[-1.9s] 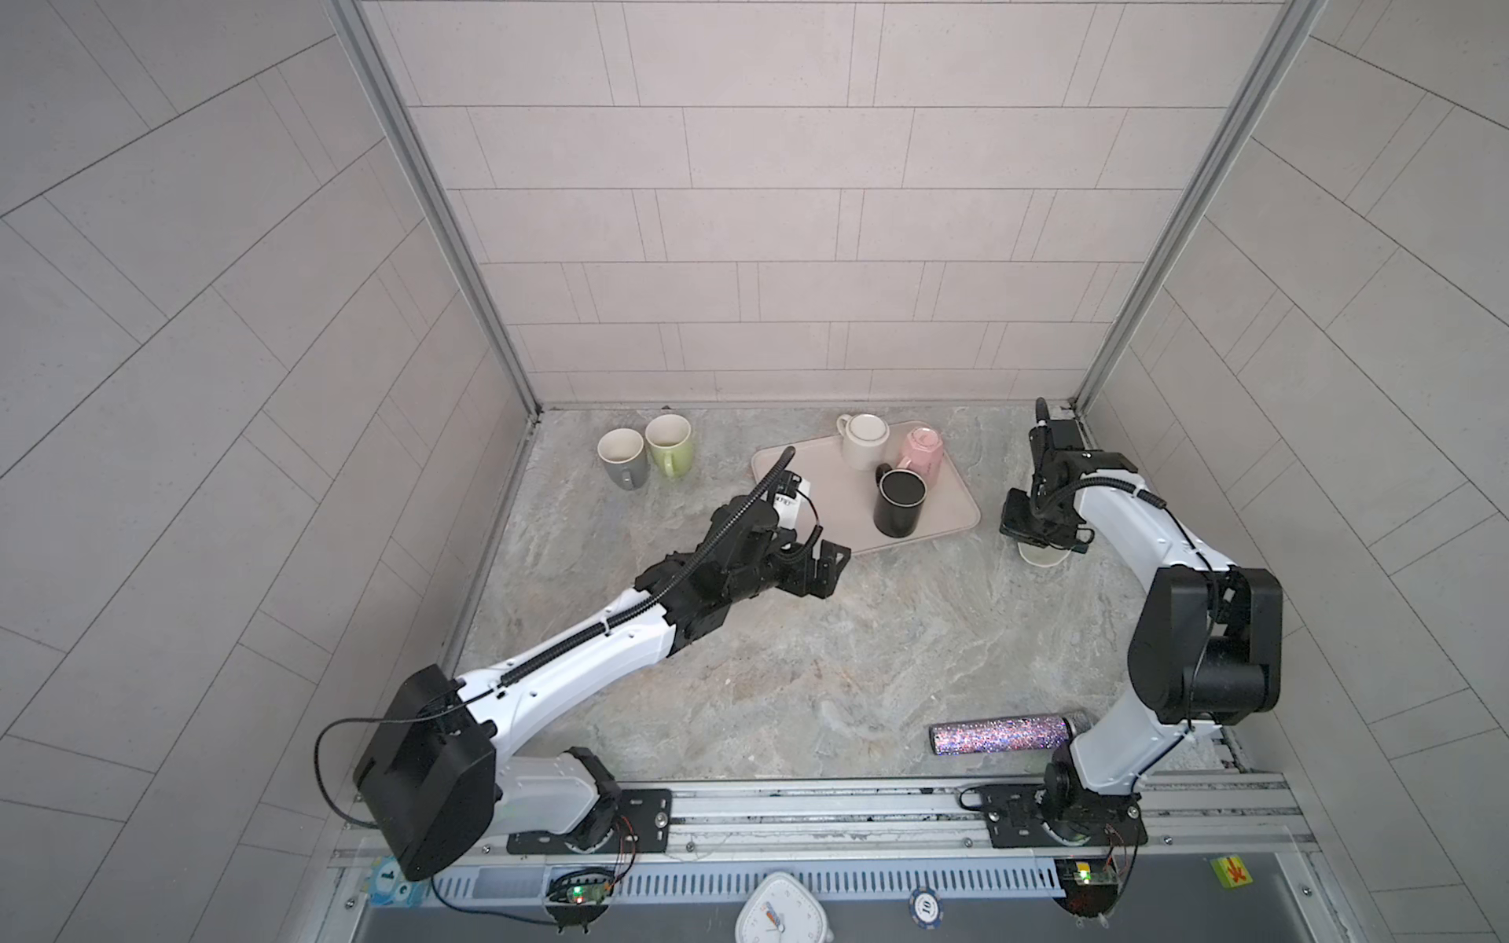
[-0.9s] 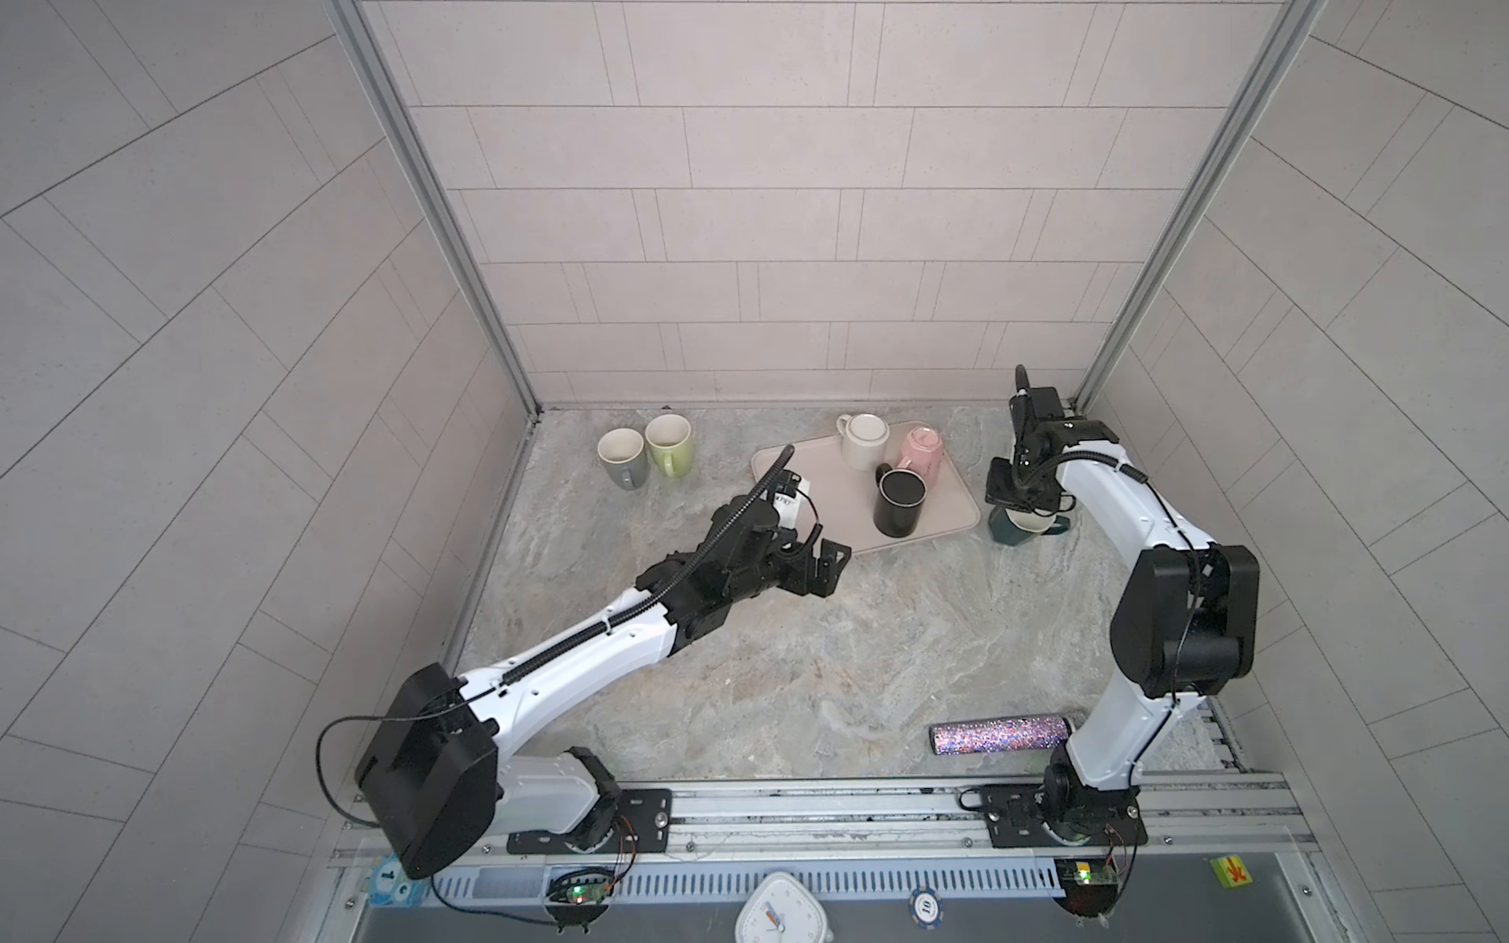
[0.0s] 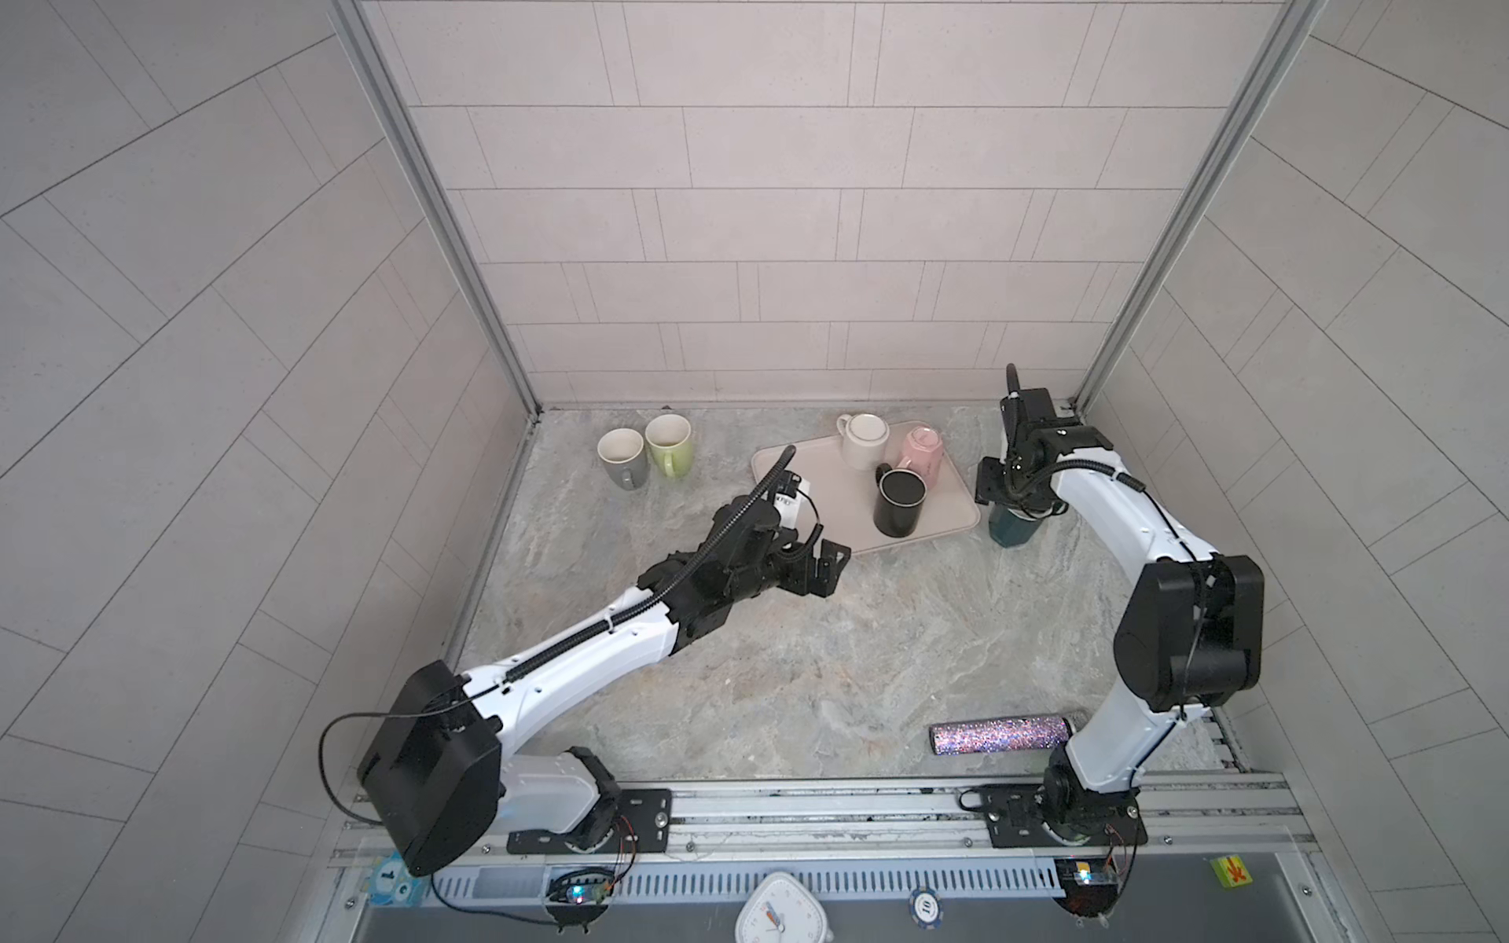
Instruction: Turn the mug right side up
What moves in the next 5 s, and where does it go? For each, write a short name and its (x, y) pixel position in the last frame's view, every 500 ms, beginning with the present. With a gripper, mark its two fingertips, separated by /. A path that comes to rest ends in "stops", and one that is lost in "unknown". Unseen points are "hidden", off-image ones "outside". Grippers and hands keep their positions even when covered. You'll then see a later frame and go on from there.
left gripper: (851, 552)/(832, 592) (839, 545)/(823, 589) (826, 543)/(811, 589) (816, 542)/(804, 587) (815, 541)/(804, 586) (816, 538)/(803, 582) (832, 539)/(815, 576) (854, 524)/(835, 558) (860, 506)/(836, 537) (861, 498)/(833, 525) (867, 499)/(835, 522)
right gripper: (976, 497)/(1007, 509) (877, 474)/(891, 500) (871, 474)/(884, 500) (862, 472)/(875, 498) (848, 479)/(862, 506) (841, 496)/(855, 522) (867, 503)/(882, 530) (913, 557)/(941, 599) (929, 585)/(958, 630) stops

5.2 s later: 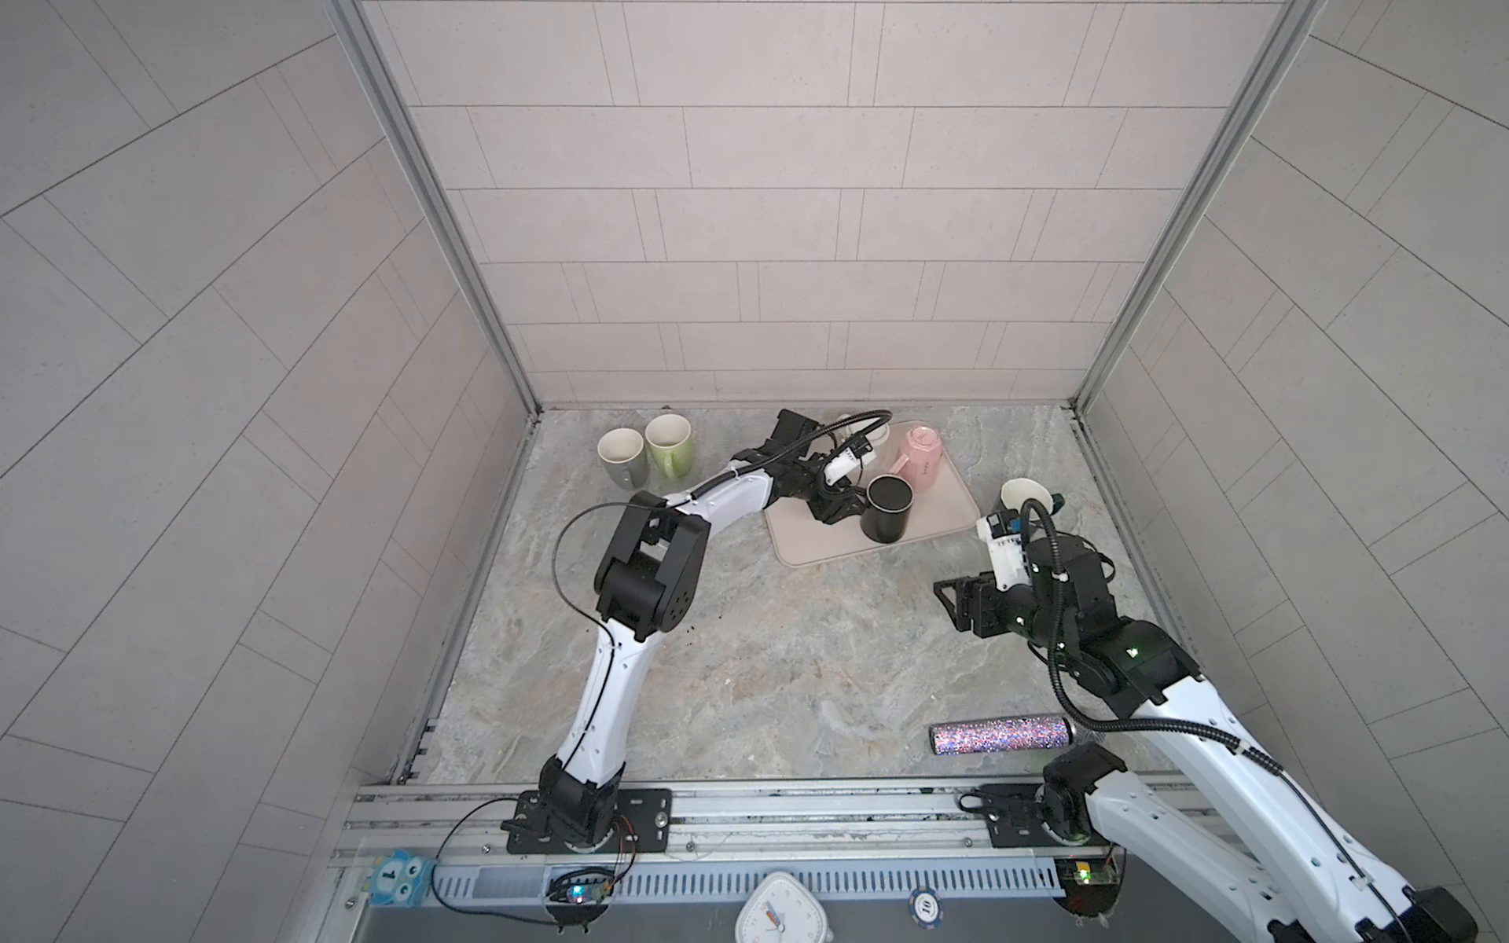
black mug: (884, 509) (893, 508) (895, 507) (894, 507) (896, 507) (898, 507) (901, 505) (901, 502) (887, 507) (879, 486) (871, 464)
left gripper: (870, 500)/(837, 521) (882, 513)/(849, 538) (885, 514)/(858, 539) (885, 507)/(864, 530) (890, 507)/(867, 529) (895, 507)/(870, 528) (896, 507)/(870, 528) (896, 505)/(870, 526) (879, 514)/(856, 538) (869, 497)/(850, 519) (859, 481)/(843, 501)
right gripper: (934, 585)/(960, 629) (939, 590)/(965, 636) (943, 596)/(968, 643) (946, 601)/(969, 649) (948, 602)/(971, 651) (950, 603)/(973, 653) (950, 604)/(974, 653) (948, 606)/(971, 655) (936, 599)/(964, 648) (917, 565)/(938, 603) (898, 531)/(911, 557)

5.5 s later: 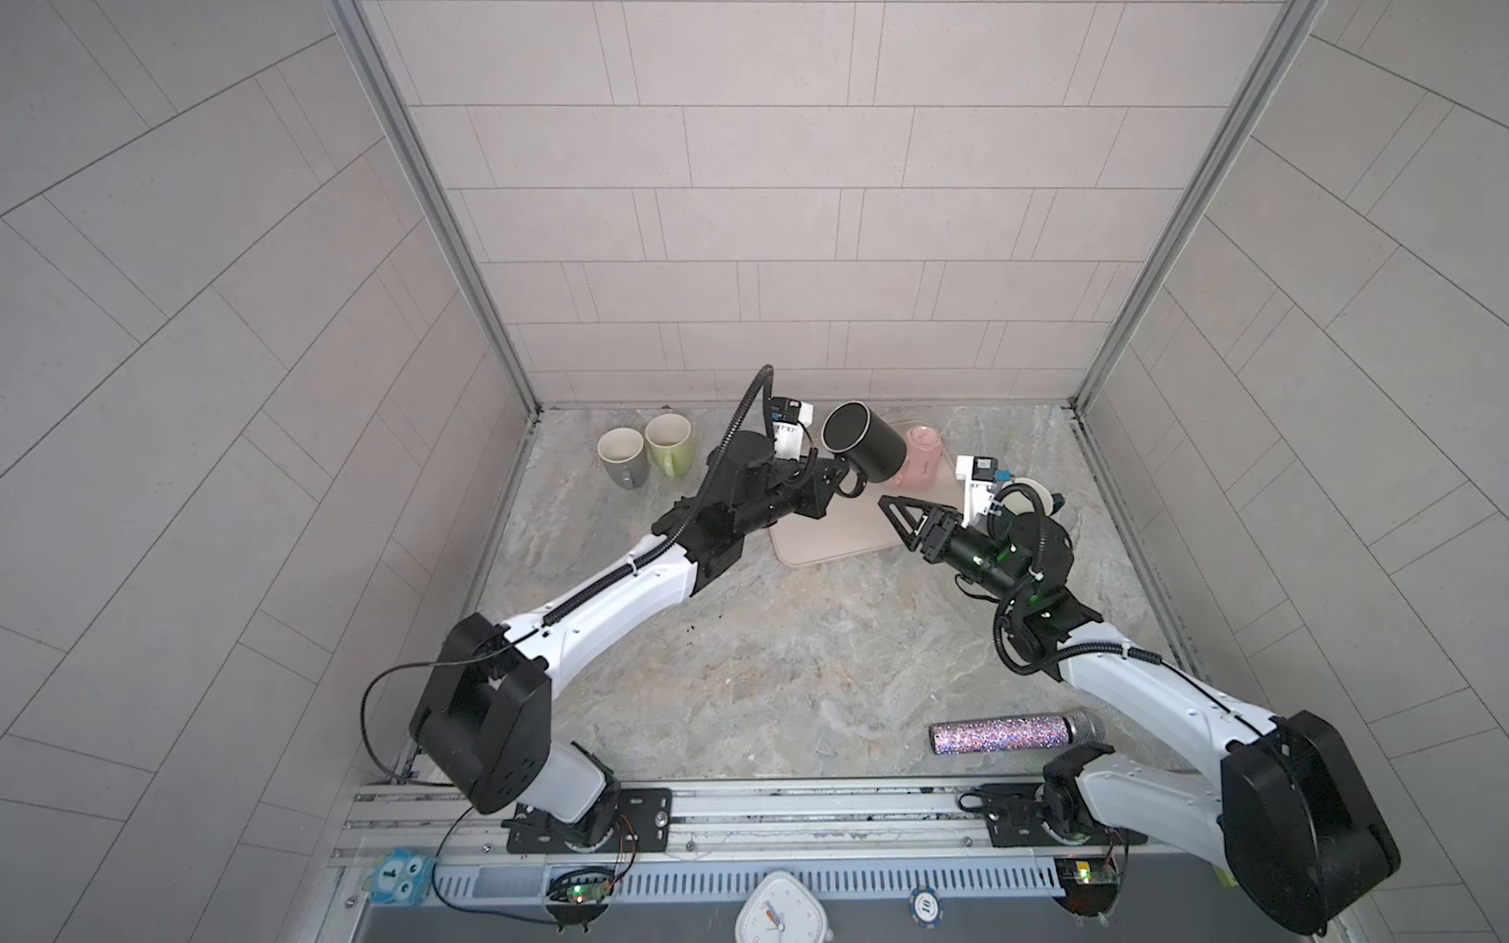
black mug: (863, 443) (868, 424) (882, 420) (882, 415) (882, 411) (883, 407) (886, 404) stops
left gripper: (849, 464)/(837, 483) (849, 446)/(839, 460) (861, 443)/(853, 453) (859, 440)/(853, 449) (857, 436)/(852, 445) (857, 433)/(852, 442) (860, 430)/(855, 439) (861, 429)/(856, 438) (863, 427)/(858, 437) stops
right gripper: (879, 497)/(884, 512) (872, 472)/(872, 483) (872, 460)/(872, 472) (873, 454)/(872, 465) (874, 449)/(872, 459) (878, 444)/(875, 454) (885, 441)/(883, 451) (887, 441)/(884, 450) (888, 439)/(886, 448) stops

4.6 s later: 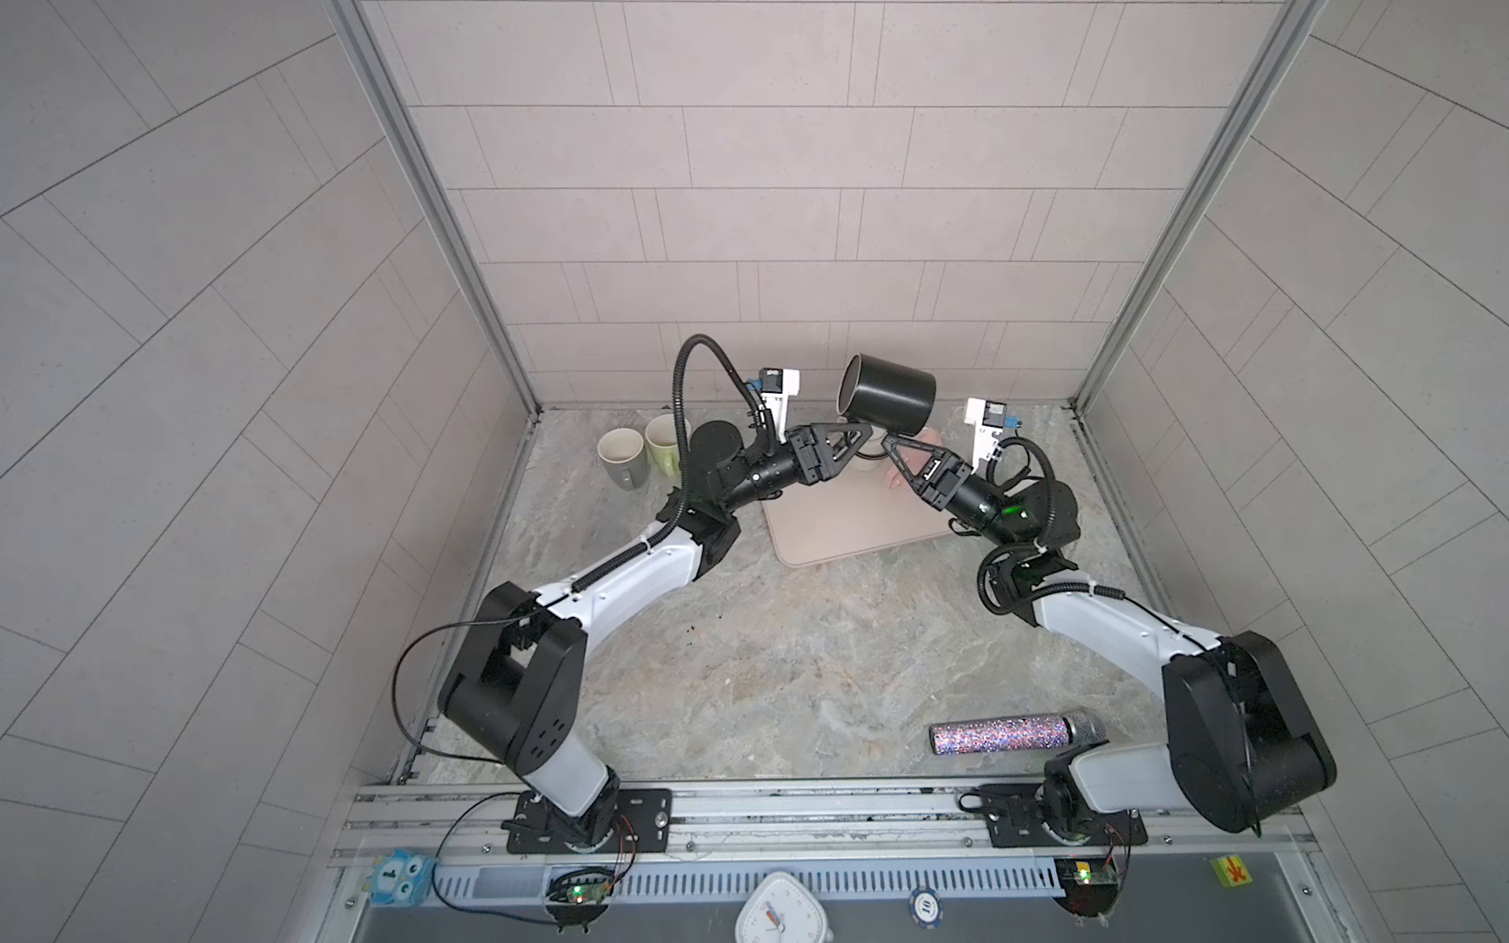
black mug: (887, 396) (900, 400) (911, 404) (916, 417) (890, 495) (851, 583) (834, 613) stops
left gripper: (872, 424)/(868, 436) (872, 423)/(868, 433) (874, 423)/(869, 433) (871, 429)/(867, 438) (868, 434)/(865, 444) (856, 456)/(853, 470) (819, 523)/(812, 544) (805, 580)/(797, 601) (816, 615)/(809, 632) stops
right gripper: (889, 434)/(887, 443) (902, 437)/(898, 446) (915, 440)/(910, 449) (927, 448)/(922, 457) (914, 482)/(918, 506) (907, 501)/(918, 531) (903, 544)/(919, 571) (891, 589)/(907, 612) (879, 615)/(891, 634) (872, 618)/(884, 637) (865, 619)/(877, 637)

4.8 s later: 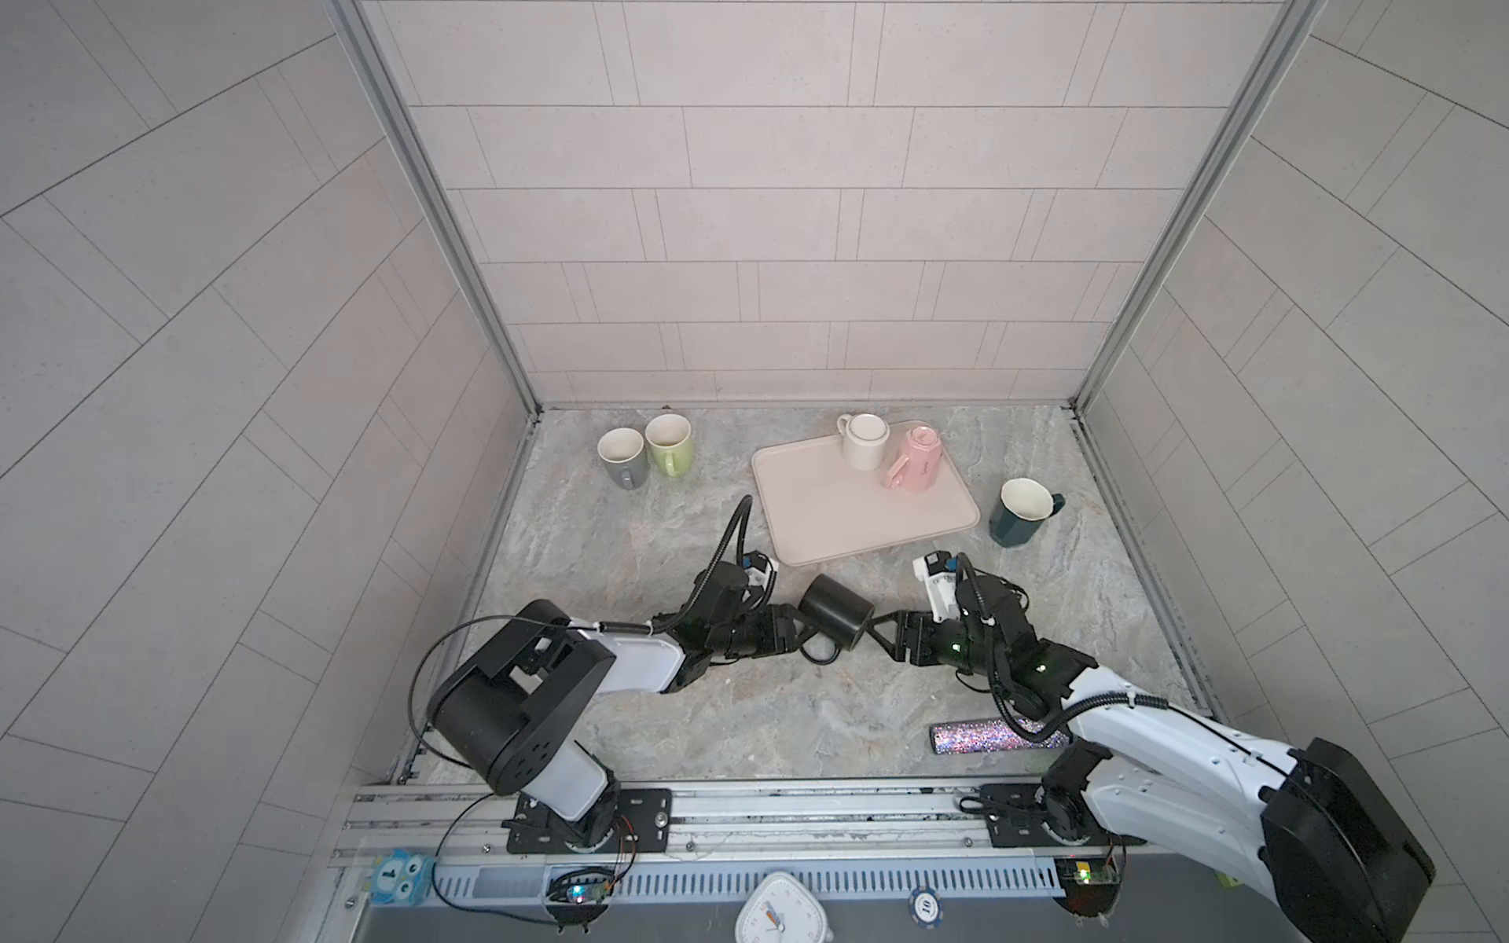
black mug: (835, 613) (835, 613) (839, 606) (844, 601) (849, 596) (855, 592) (859, 591) (855, 591) (841, 595) (826, 598) (821, 599)
left gripper: (816, 620)/(809, 637) (818, 622)/(811, 639) (823, 618)/(816, 637) (826, 609)/(819, 630) (830, 601)/(823, 623) (834, 594)/(826, 618) (836, 594)/(827, 620) (828, 590)/(818, 621) (818, 582)/(805, 616) (816, 574)/(803, 605) (813, 572)/(799, 602)

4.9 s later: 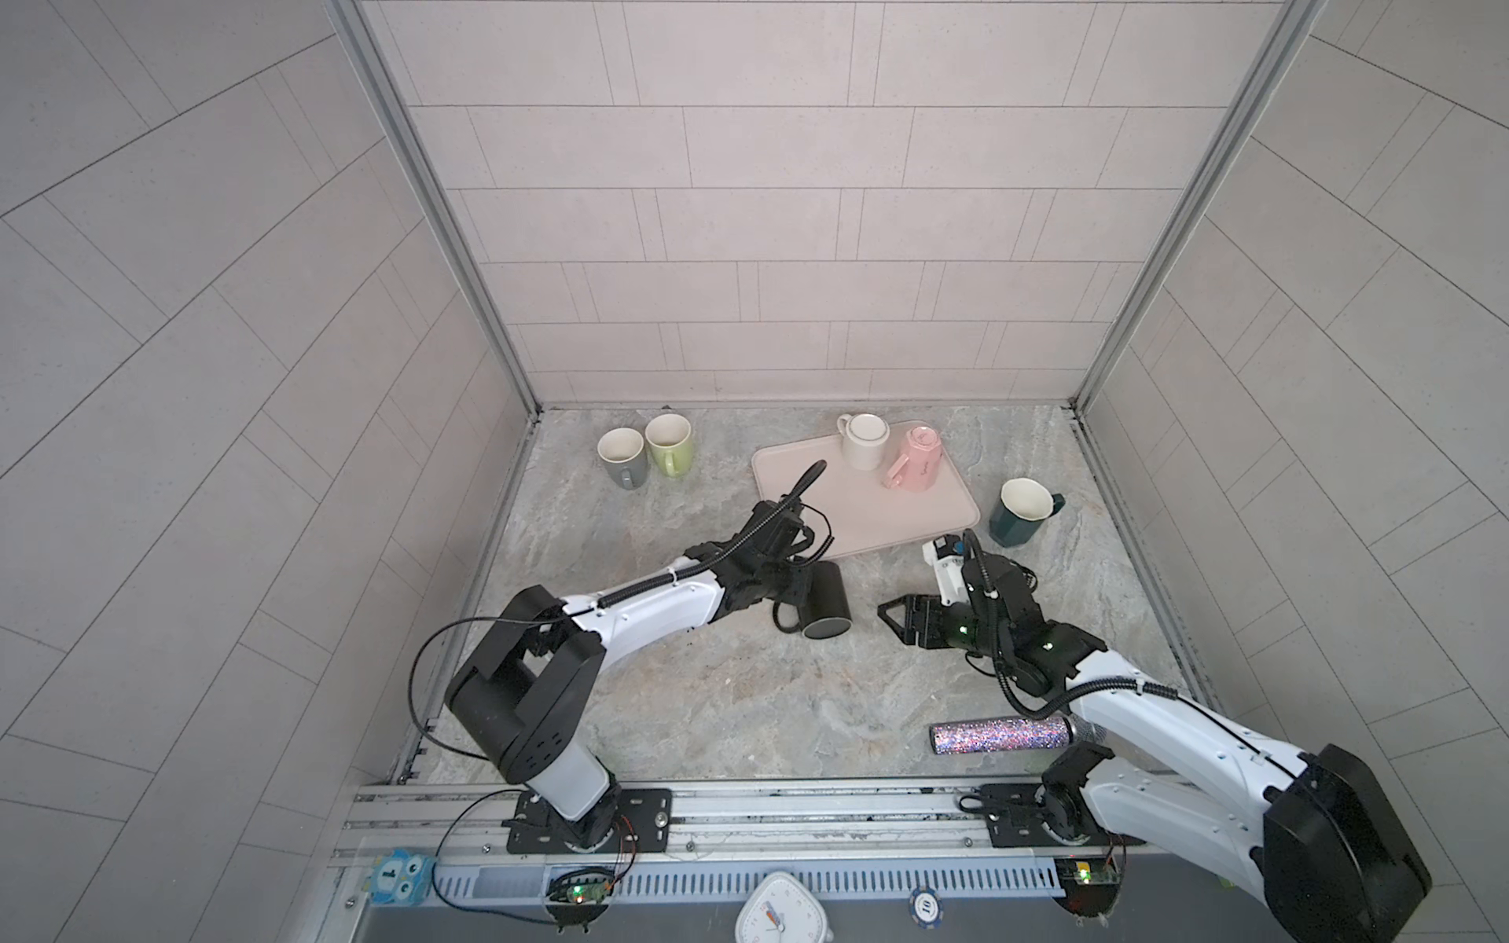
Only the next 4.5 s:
black mug: (820, 599) (823, 599) (823, 599) (823, 599) (823, 601) (846, 615) (894, 655) (894, 655) (899, 659) (903, 663)
left gripper: (816, 571)/(802, 601) (802, 578)/(790, 606) (792, 585)/(778, 620) (782, 613)/(764, 653) (792, 637)/(771, 677) (795, 646)/(776, 686) (802, 639)/(780, 679) (823, 658)/(797, 695) (843, 672)/(815, 710) (862, 687)/(832, 725)
right gripper: (877, 608)/(901, 641) (877, 618)/(903, 648) (838, 549)/(866, 566) (828, 537)/(853, 561) (820, 551)/(842, 573) (832, 573)/(851, 592) (856, 606)/(884, 611) (875, 599)/(903, 604) (890, 608)/(916, 615) (906, 616)/(929, 627)

